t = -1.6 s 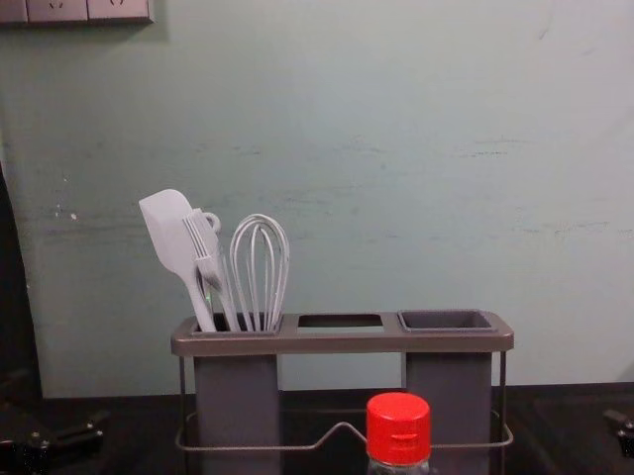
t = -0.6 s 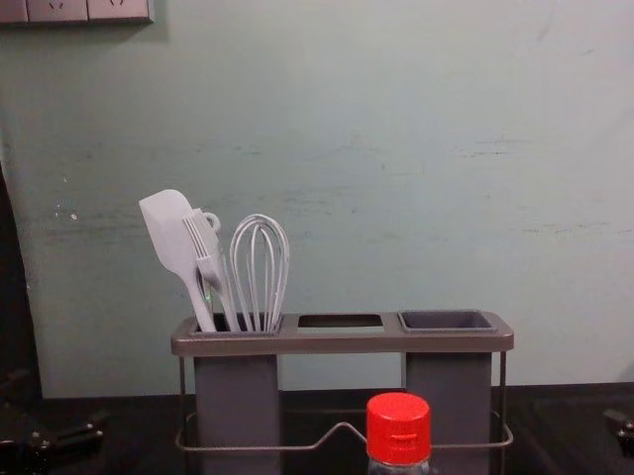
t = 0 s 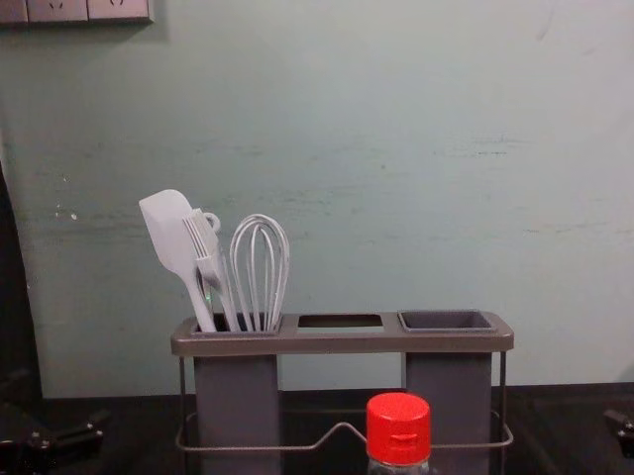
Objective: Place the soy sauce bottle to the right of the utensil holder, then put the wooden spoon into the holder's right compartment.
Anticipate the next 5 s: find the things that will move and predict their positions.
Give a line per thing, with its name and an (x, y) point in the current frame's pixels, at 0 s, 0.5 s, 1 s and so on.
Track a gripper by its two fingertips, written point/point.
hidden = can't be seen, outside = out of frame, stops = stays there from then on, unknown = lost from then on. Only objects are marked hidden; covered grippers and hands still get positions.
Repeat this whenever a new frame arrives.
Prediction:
soy sauce bottle with red cap: (398, 437) (398, 437) (398, 437) (398, 437) (398, 437) (398, 437) (398, 437) (398, 437) (398, 437) (402, 435) (420, 426)
robot's right gripper: (615, 423)/outside (614, 423)/outside (614, 423)/outside outside outside outside outside outside/(501, 443) outside/(431, 425) outside/(414, 413) (340, 469)/(406, 417)

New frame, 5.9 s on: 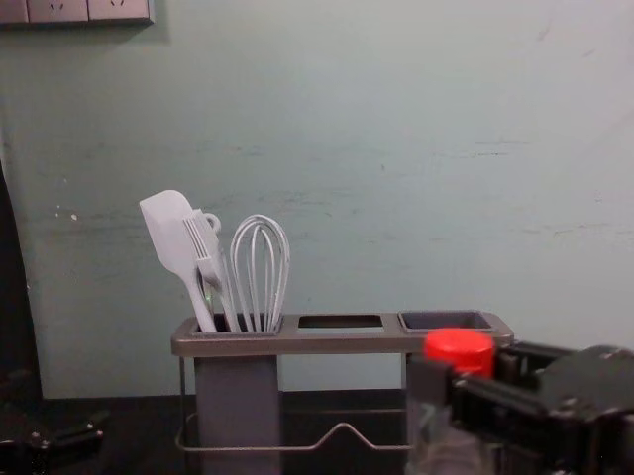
soy sauce bottle with red cap: (454, 408) (580, 403) (585, 401) (562, 398) (558, 396) (548, 398) stops
robot's right gripper: (424, 375)/(452, 355) (552, 355)/(573, 340) (560, 341)/(582, 330) (536, 332)/(560, 323) (533, 327)/(557, 319) (524, 328)/(548, 322) (522, 318)/(556, 312) (532, 277)/(594, 268) (542, 296)/(608, 277) (511, 377)/(579, 339) (474, 466)/(543, 409)

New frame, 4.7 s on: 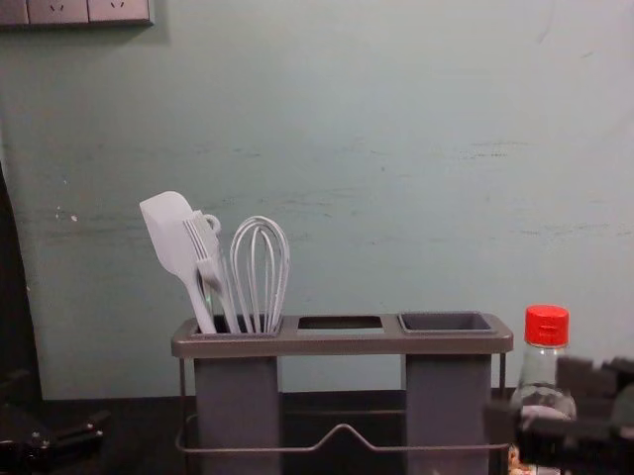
robot's right gripper: (492, 419)/(561, 372) (475, 463)/(544, 407) (476, 460)/(545, 404) outside/(560, 447) outside outside outside outside outside outside outside

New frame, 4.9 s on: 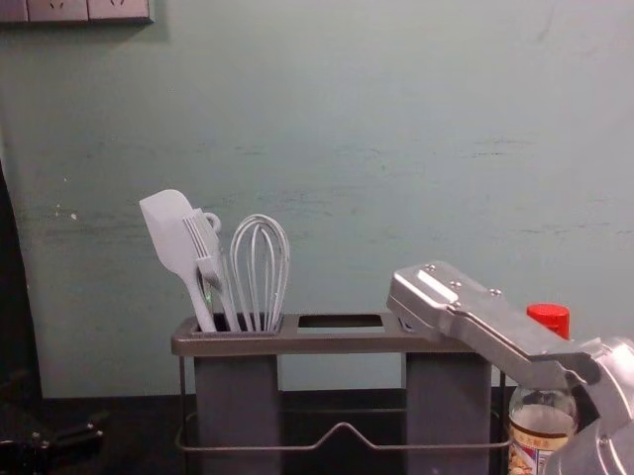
wooden spoon: hidden hidden (464, 459) (522, 350) (560, 270) (572, 252) (575, 216) (537, 148) (458, 118) (423, 125) (423, 134)
robot's right gripper: outside outside outside (453, 351)/(519, 331) (498, 202)/(565, 204) (501, 208)/(569, 209) (504, 184)/(571, 187) (473, 12)/(532, 36) outside/(429, 22) (368, 32)/(421, 57) (374, 58)/(426, 77)

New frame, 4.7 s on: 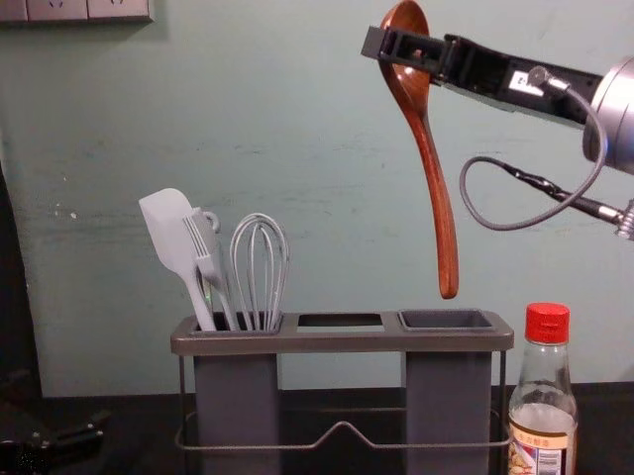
wooden spoon: (422, 129) (424, 138) (427, 144) (426, 166) (429, 198) (435, 232) (440, 263) (433, 284) (412, 315) stops
robot's right gripper: (370, 48)/(423, 69) (377, 61)/(429, 80) (384, 56)/(438, 73) (381, 90)/(436, 99) (382, 124)/(438, 126) (387, 165)/(443, 164) (391, 202)/(446, 198) (387, 209)/(448, 204) (399, 156)/(467, 156) (481, 44)/(562, 44) (567, 73)/outside

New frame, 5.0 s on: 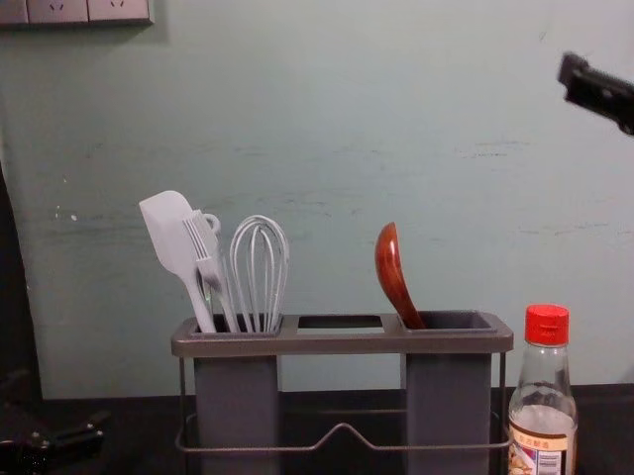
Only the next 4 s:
robot's right gripper: (567, 73)/outside (611, 231)/outside (613, 318)/outside stops

